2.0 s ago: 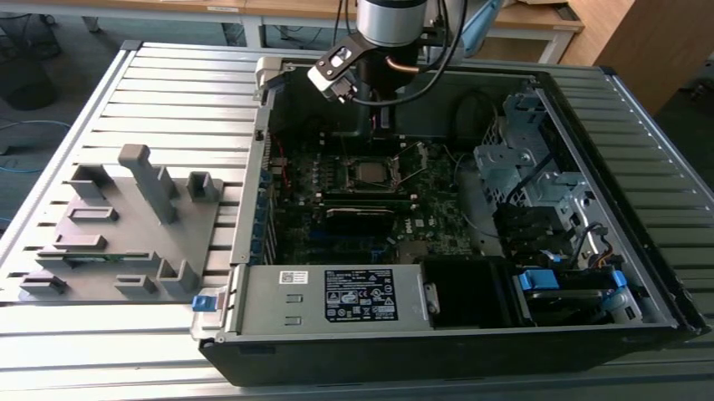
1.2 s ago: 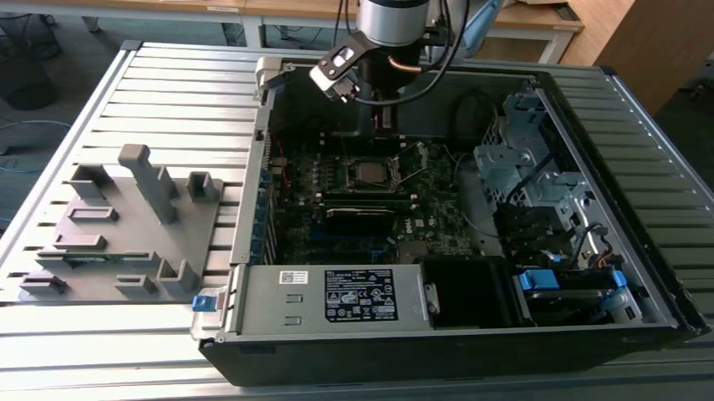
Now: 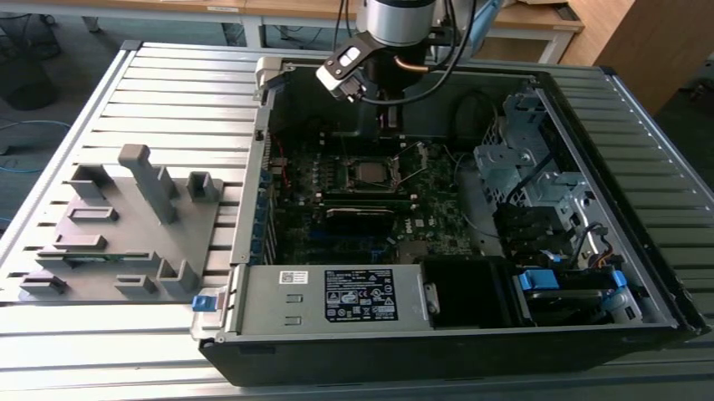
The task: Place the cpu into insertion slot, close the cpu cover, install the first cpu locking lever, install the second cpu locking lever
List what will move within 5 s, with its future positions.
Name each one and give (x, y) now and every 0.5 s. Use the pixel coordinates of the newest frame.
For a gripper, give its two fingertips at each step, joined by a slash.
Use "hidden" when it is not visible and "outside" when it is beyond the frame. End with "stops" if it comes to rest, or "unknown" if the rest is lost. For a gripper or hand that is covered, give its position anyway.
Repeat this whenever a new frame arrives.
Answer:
gripper: (385, 148)/(385, 148) (386, 147)/(386, 147) (386, 145)/(386, 145) (386, 144)/(386, 144) (390, 144)/(390, 144) (394, 144)/(394, 144) (398, 144)/(398, 144) (403, 144)/(403, 144) (408, 144)/(408, 144) (414, 144)/(414, 144) (420, 145)/(420, 145)

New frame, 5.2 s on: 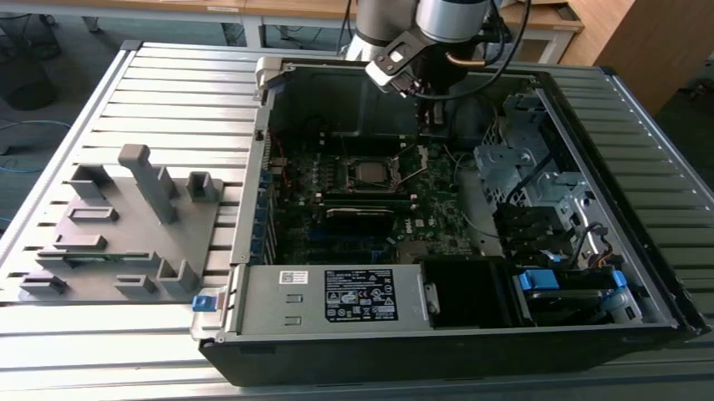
gripper: (422, 145)/(422, 145) (424, 145)/(424, 145) (422, 145)/(422, 145) (420, 145)/(420, 145) (421, 145)/(421, 145) (424, 145)/(424, 145) (425, 145)/(425, 145) (425, 145)/(425, 145) (428, 146)/(428, 146) (432, 146)/(432, 146) (437, 146)/(437, 146)

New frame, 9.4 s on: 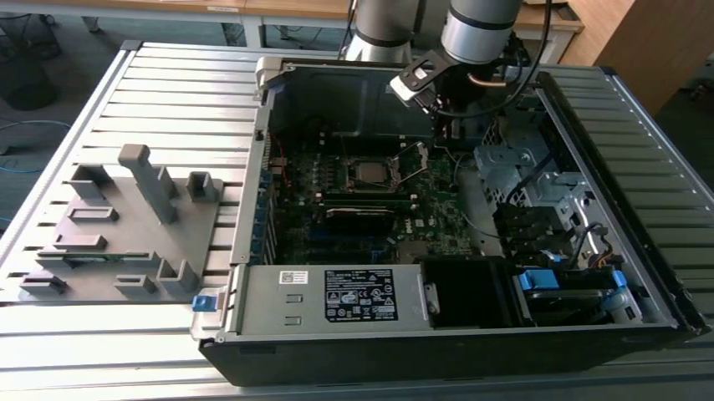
metal CPU socket cover: (411, 164) (411, 164) (411, 164) (409, 163) (407, 162) (404, 160) (399, 160) (390, 161) (377, 164) (370, 174) (370, 174)
gripper: (436, 155)/(436, 155) (436, 155)/(436, 155) (436, 155)/(436, 155) (433, 155)/(433, 155) (428, 155)/(428, 155) (423, 155)/(423, 155) (416, 155)/(416, 155) (407, 155)/(407, 155) (401, 155)/(401, 155) stops

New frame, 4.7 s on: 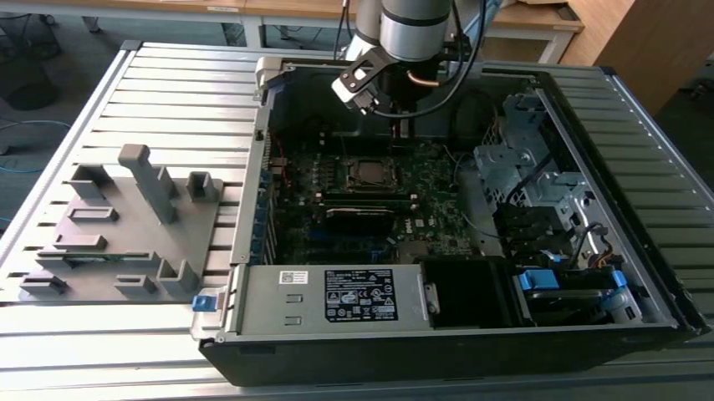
gripper: (398, 155)/(398, 155) (395, 156)/(395, 155) (395, 156)/(395, 155) (394, 156)/(394, 156) (390, 156)/(390, 156) (385, 157)/(385, 157) (382, 157)/(382, 157) (381, 157)/(381, 157) stops

